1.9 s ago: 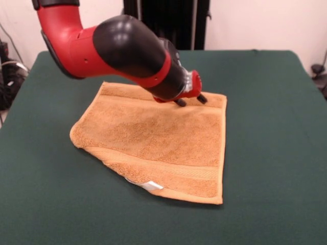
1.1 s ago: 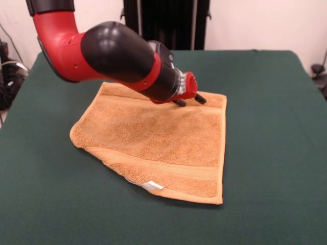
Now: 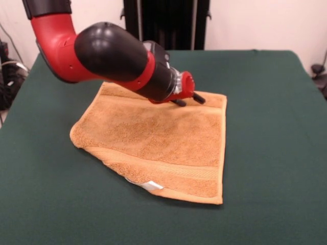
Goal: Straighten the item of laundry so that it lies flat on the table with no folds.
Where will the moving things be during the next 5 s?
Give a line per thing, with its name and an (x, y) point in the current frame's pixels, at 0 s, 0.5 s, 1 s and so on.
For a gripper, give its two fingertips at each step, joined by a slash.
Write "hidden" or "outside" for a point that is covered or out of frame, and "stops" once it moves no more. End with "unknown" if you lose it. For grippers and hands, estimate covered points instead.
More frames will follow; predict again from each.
gripper: (202, 103)/(188, 105) (203, 101)/(188, 105) (204, 102)/(188, 105) (203, 106)/(186, 107) (201, 107)/(184, 107) (201, 108)/(184, 107) (200, 108)/(183, 108) (200, 108)/(183, 108) (200, 108)/(183, 107) (200, 108)/(183, 108) (195, 109)/(177, 109)

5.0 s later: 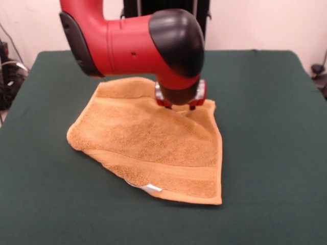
orange towel: (151, 140) (145, 143) stops
gripper: (191, 112)/(173, 111) (174, 123)/(157, 122) (174, 122)/(156, 121) (173, 123)/(156, 121) (170, 123)/(156, 121) (170, 123)/(156, 121) (169, 123)/(156, 121) (169, 123)/(157, 121) (169, 123)/(158, 121) (170, 123)/(159, 121) (176, 121)/(160, 121)

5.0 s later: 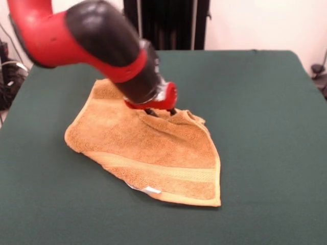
orange towel: (146, 144) (146, 144) (146, 144) (146, 144) (146, 144) (146, 144) (146, 144) (145, 145) (141, 150) (105, 176) (74, 195)
gripper: (176, 121)/(160, 121) (176, 103)/(158, 103) (142, 70)/(121, 68) (116, 68)/(94, 64) (103, 99)/(82, 94) (119, 123)/(100, 119) (134, 128)/(118, 124) (135, 134)/(117, 130) (127, 140)/(108, 136) (87, 174)/(68, 168) (49, 201)/(26, 194)

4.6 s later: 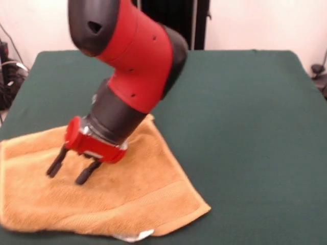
orange towel: (97, 181) (73, 195) (66, 194) (71, 183) (79, 181) (89, 181) (100, 180) (112, 177) (115, 177) (118, 178) (118, 178)
gripper: (78, 181)/(57, 175) (46, 202)/(23, 195) (37, 198)/(24, 185) (42, 175)/(36, 164) (53, 168)/(47, 158) (70, 162)/(65, 152) (88, 156)/(83, 148) (111, 152)/(104, 144) (114, 152)/(107, 144) (118, 152)/(111, 145) (117, 152)/(112, 145)

